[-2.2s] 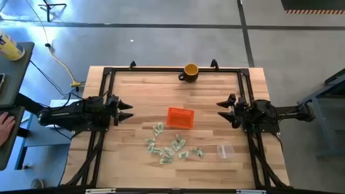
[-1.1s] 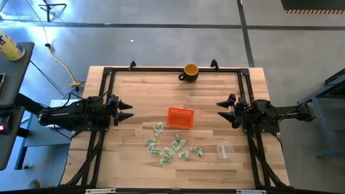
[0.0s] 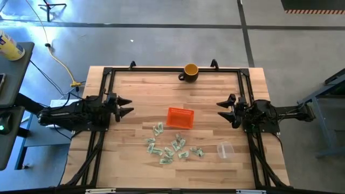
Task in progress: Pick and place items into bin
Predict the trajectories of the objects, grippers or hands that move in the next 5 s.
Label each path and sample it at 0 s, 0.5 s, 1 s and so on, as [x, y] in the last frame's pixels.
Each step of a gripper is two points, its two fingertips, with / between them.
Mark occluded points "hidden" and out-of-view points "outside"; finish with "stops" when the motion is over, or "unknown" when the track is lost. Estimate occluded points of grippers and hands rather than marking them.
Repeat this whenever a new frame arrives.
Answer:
robot's left gripper: [132, 101]/[134, 109] [133, 103]/[134, 110] [133, 98]/[131, 100] [133, 98]/[131, 99] [133, 97]/[131, 97] [134, 98]/[132, 98] [137, 106]/[135, 109] [139, 110]/[139, 114] stops
robot's right gripper: [218, 112]/[216, 104] [218, 112]/[216, 104] [218, 99]/[220, 93] [229, 91]/[226, 88] [207, 110]/[208, 108] [201, 122]/[206, 117] [204, 143]/[208, 134] [194, 157]/[196, 147] [191, 153]/[194, 143] [193, 153]/[195, 146] [193, 143]/[193, 143]

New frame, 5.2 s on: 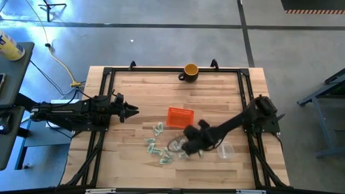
small green packet: [156, 131] [156, 131] [156, 131] [156, 131] [156, 131] [156, 131] [156, 131] [156, 128] [178, 115] [181, 116] [183, 117]
robot's left gripper: [138, 108]/[139, 112] [138, 106]/[139, 109] [138, 111]/[139, 115] [144, 122]/[143, 129] [155, 122]/[152, 129] [157, 125]/[153, 132] [157, 127]/[154, 132] [152, 126]/[151, 127] [175, 114]/[174, 115] [174, 111]/[172, 117] [155, 119]/[157, 127]
robot's right gripper: [189, 133]/[189, 132] [174, 112]/[174, 111] [174, 118]/[178, 111] [195, 120]/[198, 112] [206, 127]/[209, 116] [215, 134]/[218, 124] [215, 134]/[218, 124] [214, 132]/[218, 122] [214, 130]/[218, 120] [215, 130]/[219, 121] [218, 132]/[222, 123]

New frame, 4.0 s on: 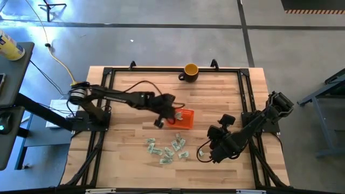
small green packet: [178, 115] [181, 116] [183, 117] stops
robot's left gripper: [175, 114]/[174, 115] [174, 111]/[172, 117] [155, 119]/[157, 127] [159, 117]/[163, 125] [159, 122]/[161, 127] [165, 118]/[165, 120] [180, 112]/[178, 119] [151, 128]/[147, 136] [147, 135]/[146, 143] [149, 136]/[150, 144] [152, 136]/[152, 139]
robot's right gripper: [214, 130]/[218, 120] [215, 130]/[219, 121] [218, 132]/[222, 123] [218, 127]/[223, 118] [217, 127]/[223, 118] [217, 125]/[223, 116] [214, 122]/[220, 113] [214, 120]/[219, 111] stops

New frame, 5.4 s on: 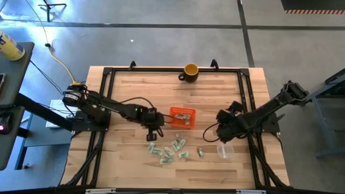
small green packet: hidden [181, 110] [183, 115] [184, 119] stops
small green packet: [151, 148] [151, 148] [151, 148] [151, 148] [151, 148] [151, 148] hidden hidden hidden [157, 143] hidden
robot's left gripper: [160, 128]/[160, 129] [173, 113]/[173, 113] [175, 112]/[175, 117] [148, 127]/[151, 134] [149, 136]/[155, 140] [147, 142]/[154, 146] [147, 144]/[153, 147] [151, 144]/[152, 145] [168, 127]/[169, 128] [183, 111]/[184, 114] [161, 128]/[162, 137]
robot's right gripper: [221, 118]/[226, 109] [220, 117]/[226, 109] [221, 118]/[226, 109] [220, 118]/[226, 109] [219, 117]/[225, 109] [214, 117]/[221, 110] [215, 112]/[222, 103] [216, 112]/[223, 102] [225, 109]/[231, 99] [226, 113]/[232, 103] [224, 119]/[229, 109]

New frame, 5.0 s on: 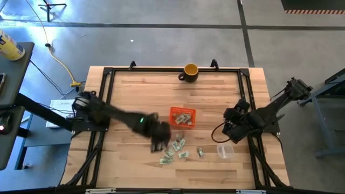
robot's left gripper: [161, 128]/[162, 137] [151, 143]/[156, 149] [151, 141]/[156, 145] [155, 143]/[156, 144] [174, 129]/[174, 130] [185, 115]/[186, 120] [175, 134]/[177, 143] [163, 147]/[167, 154] [163, 146]/[167, 154] [163, 147]/[166, 155] [161, 143]/[164, 150]
robot's right gripper: [224, 119]/[229, 109] [216, 123]/[220, 113] [216, 124]/[221, 115] [216, 124]/[221, 115] [217, 123]/[223, 114] [217, 124]/[222, 114] [208, 149]/[205, 138] [198, 156]/[201, 147] [198, 154]/[203, 147] [202, 144]/[202, 143] [184, 123]/[184, 120]

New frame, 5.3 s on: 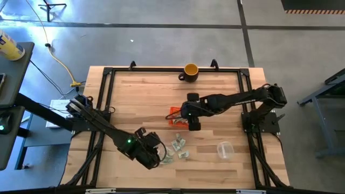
small green packet: [155, 151] hidden hidden hidden hidden hidden [191, 105] hidden hidden hidden [194, 106]
robot's left gripper: [155, 141]/[158, 148] [155, 149]/[156, 156] [154, 145]/[153, 156] [158, 144]/[158, 148] [169, 133]/[169, 134] [183, 107]/[184, 114] [172, 124]/[174, 131] [159, 135]/[161, 140] [159, 133]/[161, 137] stops
robot's right gripper: [186, 118]/[186, 110] [202, 124]/[201, 114] [210, 131]/[209, 122] [212, 127]/[213, 118] [224, 104]/[228, 98] [224, 102]/[228, 97] [219, 108]/[223, 103] [205, 104]/[204, 98] [198, 105]/[195, 99] [193, 108]/[190, 103] [197, 105]/[197, 104]

